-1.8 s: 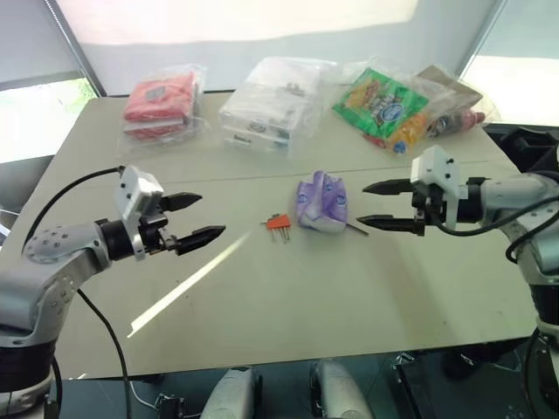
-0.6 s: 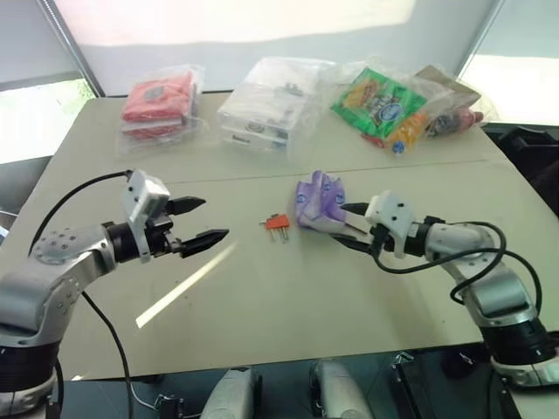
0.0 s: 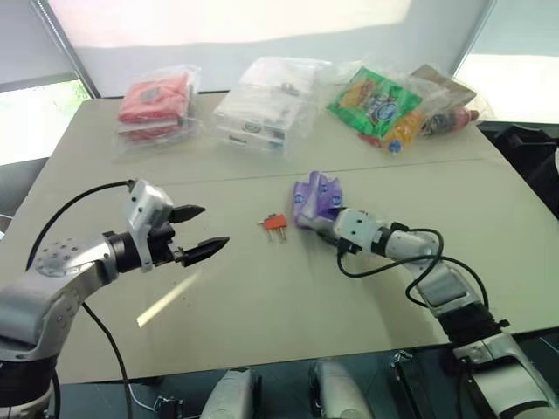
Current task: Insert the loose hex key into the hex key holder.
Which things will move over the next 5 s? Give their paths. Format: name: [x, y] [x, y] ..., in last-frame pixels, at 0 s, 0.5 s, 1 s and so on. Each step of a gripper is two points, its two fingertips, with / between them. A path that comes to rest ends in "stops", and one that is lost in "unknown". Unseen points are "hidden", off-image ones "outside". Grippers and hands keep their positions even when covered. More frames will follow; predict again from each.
purple tissue pack: [318, 202] [322, 184] [407, 189] [493, 193] [518, 191] [513, 191] [508, 191] stops
orange hex key holder: [273, 224] [273, 224] [271, 224] [268, 224] [267, 224] [266, 225] [265, 225] [264, 226] [262, 227] [270, 209] [273, 181]
left gripper: [206, 209]/[230, 238] [206, 212]/[231, 241] [211, 210]/[235, 239] [215, 208]/[239, 237] [214, 207]/[239, 236] [206, 209]/[232, 237] [197, 211]/[225, 239] [195, 213]/[224, 240] [195, 212]/[224, 240] [196, 206]/[225, 234] [224, 174]/[247, 201]
right gripper: [325, 211]/[314, 230] [328, 201]/[322, 207] [401, 188]/[407, 194] [473, 175]/[493, 181] [456, 163]/[486, 174] [383, 179]/[399, 199] [309, 194]/[312, 224] [273, 204]/[272, 235] [268, 211]/[267, 235] [275, 199]/[273, 214] [281, 170]/[279, 185]

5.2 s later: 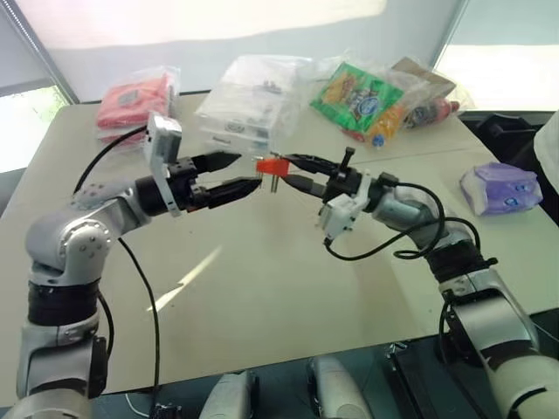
orange hex key holder: [272, 169] [264, 168] [265, 172] [267, 174] [264, 176] [261, 177] [259, 176] [265, 163] [268, 155] stops
dark metal hex key: [336, 224] [338, 224] [338, 224] [338, 224] [338, 223] [337, 221] [336, 215] [304, 100] [286, 107] [280, 107] [277, 108]
left gripper: [242, 155]/[262, 181] [254, 155]/[273, 176] [265, 164]/[272, 169] [266, 166]/[273, 172] [264, 168]/[271, 174] [261, 170]/[268, 175] [259, 169]/[266, 175] [264, 157]/[271, 161] [267, 148]/[274, 152] stops
right gripper: [281, 157]/[279, 175] [275, 155]/[273, 175] [273, 158]/[273, 177] [278, 146]/[273, 188] [301, 160]/[293, 194] [321, 198]/[316, 211] [328, 204]/[325, 208] [305, 77]/[301, 81] [286, 83]/[282, 87] [280, 82]/[276, 88] [278, 83]/[273, 88]

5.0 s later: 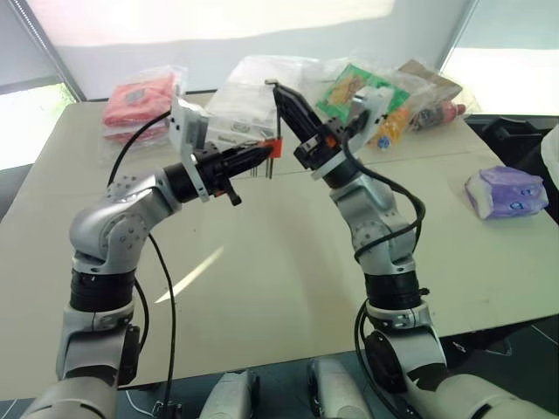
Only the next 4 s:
purple tissue pack: [506, 191] [506, 191] [506, 191] [506, 191] [511, 194] [515, 197] stops
orange hex key holder: [266, 152] [267, 151] [267, 151] [268, 149] [271, 148] [273, 148] [307, 201] [309, 224] [305, 228]
dark metal hex key: [277, 108] [279, 105] [279, 106] [280, 107] [283, 130] [285, 152] [316, 204] [318, 224] [312, 227]
left gripper: [266, 145]/[273, 148] [266, 144]/[274, 148] [266, 144]/[274, 148] [267, 141]/[275, 145] [270, 141]/[278, 144] [273, 140]/[281, 143] [307, 194]/[313, 197] [300, 213]/[313, 221] [281, 211]/[305, 225]
right gripper: [278, 83]/[273, 88] [279, 81]/[275, 86] [279, 82]/[275, 87] [281, 84]/[277, 89] [316, 117]/[301, 128] [351, 150]/[325, 167] [384, 185]/[355, 200] [387, 192]/[356, 207] [383, 190]/[351, 207]

